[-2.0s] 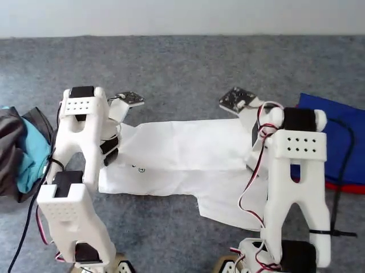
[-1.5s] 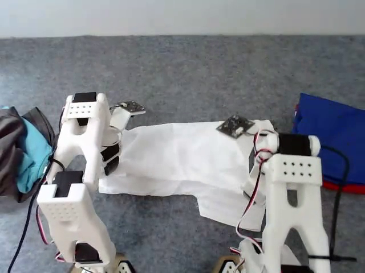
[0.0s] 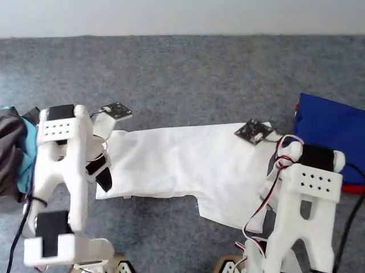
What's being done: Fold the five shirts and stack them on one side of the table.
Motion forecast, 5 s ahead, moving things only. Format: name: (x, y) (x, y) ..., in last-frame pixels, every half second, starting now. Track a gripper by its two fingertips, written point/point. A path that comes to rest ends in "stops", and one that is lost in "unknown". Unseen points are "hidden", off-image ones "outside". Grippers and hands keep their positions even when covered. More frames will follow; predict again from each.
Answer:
left gripper: (90, 180)/(107, 192) (84, 154)/(91, 152) (102, 146)/(106, 146) (96, 144)/(101, 145) (100, 121)/(106, 120) (141, 130)/(147, 131) (157, 143)/(161, 144) (208, 177)/(213, 181) (228, 199)/(228, 210) (236, 208)/(235, 217) (234, 196)/(236, 199)
right gripper: (274, 208)/(265, 207) (265, 164)/(259, 164) (242, 139)/(238, 138) (258, 135)/(253, 135) (249, 123)/(245, 122) (292, 129)/(287, 127) (277, 175)/(271, 173) (340, 204)/(335, 202) (346, 208)/(340, 206) stops

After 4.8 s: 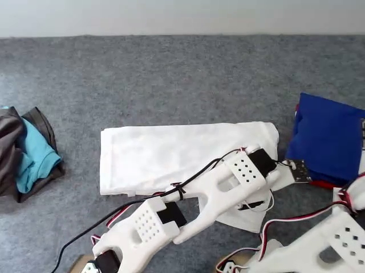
left gripper: (236, 207)/(238, 210) (231, 180)/(233, 183) (220, 159)/(222, 162) (217, 153)/(223, 157) (209, 154)/(219, 162) (186, 160)/(195, 171) (216, 159)/(224, 166) (235, 163)/(240, 166) (242, 166)/(246, 169) (249, 170)/(252, 173) (246, 183)/(249, 190)

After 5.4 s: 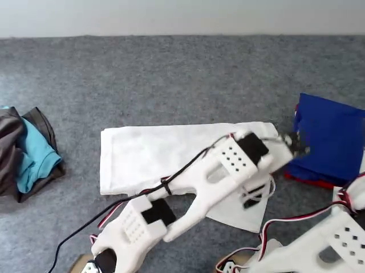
white shirt: (195, 167) (195, 167) (194, 166) (193, 164) (190, 161) (188, 159) stops
left gripper: (241, 196)/(245, 208) (235, 214)/(231, 227) (235, 215)/(236, 218) (240, 209)/(242, 212) (230, 182)/(232, 185) (216, 158)/(222, 161) (211, 146)/(220, 150) (205, 155)/(214, 164) (204, 159)/(213, 170) (203, 161)/(212, 172) (197, 168)/(205, 180)
right gripper: (348, 209)/(343, 208) (343, 212)/(338, 210) (343, 212)/(338, 210) (343, 212)/(338, 210) (343, 212)/(338, 210) (343, 212)/(338, 210) (343, 212)/(338, 210) (343, 212)/(338, 210) (343, 212)/(338, 210) (347, 217)/(342, 215) (354, 224)/(348, 222)

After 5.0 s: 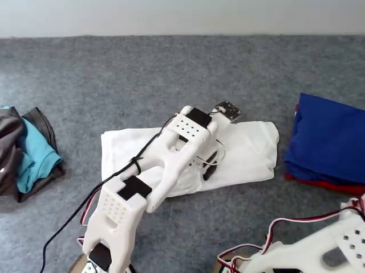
white shirt: (188, 159) (188, 159) (188, 159) (188, 158) (181, 157) (179, 155) (180, 154) (199, 152) (202, 153) stops
left gripper: (197, 168)/(205, 180) (140, 143)/(157, 149) (104, 156)/(129, 159) (99, 165)/(124, 167) (103, 162)/(111, 164) (121, 151)/(125, 153) (141, 139)/(145, 140) (196, 147)/(200, 149) (215, 147)/(221, 149) (200, 134)/(206, 136) (211, 168)/(215, 170)
right gripper: (354, 224)/(348, 222) (354, 224)/(348, 222) (354, 224)/(348, 222) (354, 224)/(348, 222) (354, 224)/(348, 222) (352, 223)/(346, 221) (349, 221)/(344, 219) (349, 221)/(344, 219) (345, 222)/(340, 220) stops

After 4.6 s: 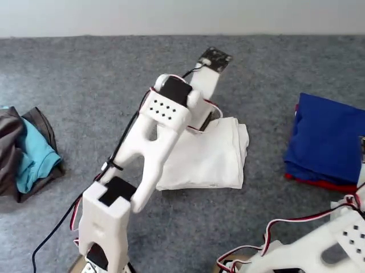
white shirt: (201, 154) (202, 154) (206, 159) (206, 159) (204, 158) (203, 158) (203, 158) (203, 158) (203, 158) (209, 161) (215, 164)
left gripper: (195, 131)/(201, 133) (216, 177)/(219, 179) (237, 176)/(241, 178) (201, 140)/(205, 141) (181, 121)/(186, 122) (159, 114)/(164, 115) (93, 130)/(100, 129) (39, 181)/(44, 178) (25, 185)/(30, 182) stops
right gripper: (344, 222)/(339, 221) (344, 222)/(339, 221) (344, 222)/(339, 221) (344, 222)/(339, 221) (344, 222)/(339, 221) (327, 209)/(322, 207) (267, 180)/(262, 180) (237, 155)/(232, 155) (226, 151)/(221, 151) (233, 153)/(228, 153) (240, 154)/(235, 154)

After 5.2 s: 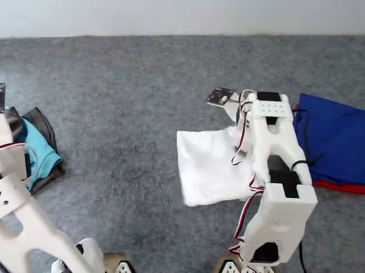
white shirt: (221, 164) (215, 149) (214, 143) (214, 143) (214, 143) (214, 143) (216, 141) (258, 130) (300, 120) (334, 121) (338, 138)
right gripper: (245, 151)/(240, 152) (231, 129)/(227, 131) (228, 120)/(222, 122) (218, 125)/(206, 125) (230, 135)/(205, 133) (230, 142)/(212, 136) (224, 138)/(219, 135) (261, 128)/(256, 125) (299, 118)/(294, 116) (339, 117)/(334, 115) (360, 120)/(355, 117)

